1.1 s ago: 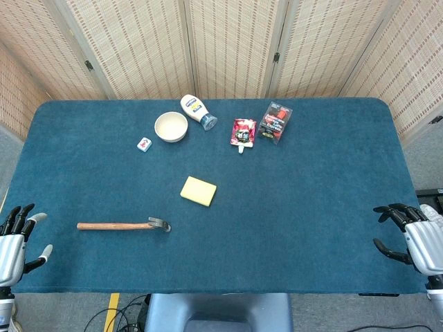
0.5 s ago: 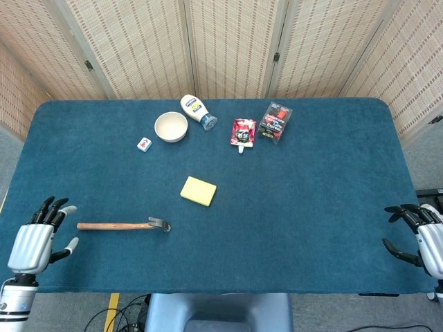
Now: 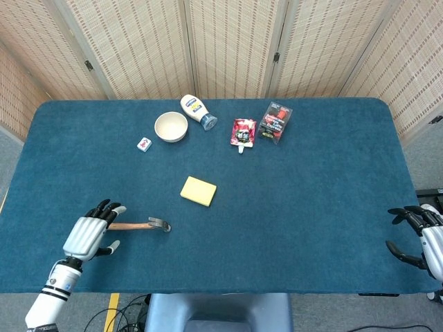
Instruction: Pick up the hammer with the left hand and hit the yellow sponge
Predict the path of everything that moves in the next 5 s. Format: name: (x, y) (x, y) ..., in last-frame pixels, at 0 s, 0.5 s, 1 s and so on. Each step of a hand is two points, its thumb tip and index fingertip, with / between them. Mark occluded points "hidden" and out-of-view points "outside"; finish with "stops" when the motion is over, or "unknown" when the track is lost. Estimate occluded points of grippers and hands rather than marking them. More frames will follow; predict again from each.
hammer with wooden handle: (124, 225) (124, 225) (124, 225) (124, 225) (122, 222) (124, 211) (138, 194) (149, 183) (151, 183) (148, 180) (148, 185)
left robot hand: (118, 241)/(125, 208) (134, 239)/(142, 212) (139, 238)/(145, 216) (138, 233)/(145, 219) (136, 227)/(141, 217) (139, 215)/(144, 205) (152, 199)/(159, 190) (164, 188)/(171, 180) (167, 190)/(173, 183) (164, 185)/(170, 177) (165, 190)/(170, 182)

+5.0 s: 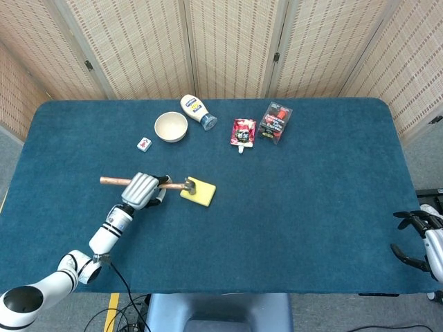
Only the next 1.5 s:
hammer with wooden handle: (148, 185) (145, 192) (147, 207) (145, 203)
left robot hand: (165, 190)/(170, 182) (159, 197)/(167, 190) (156, 213)/(162, 200) (134, 212)/(138, 173)

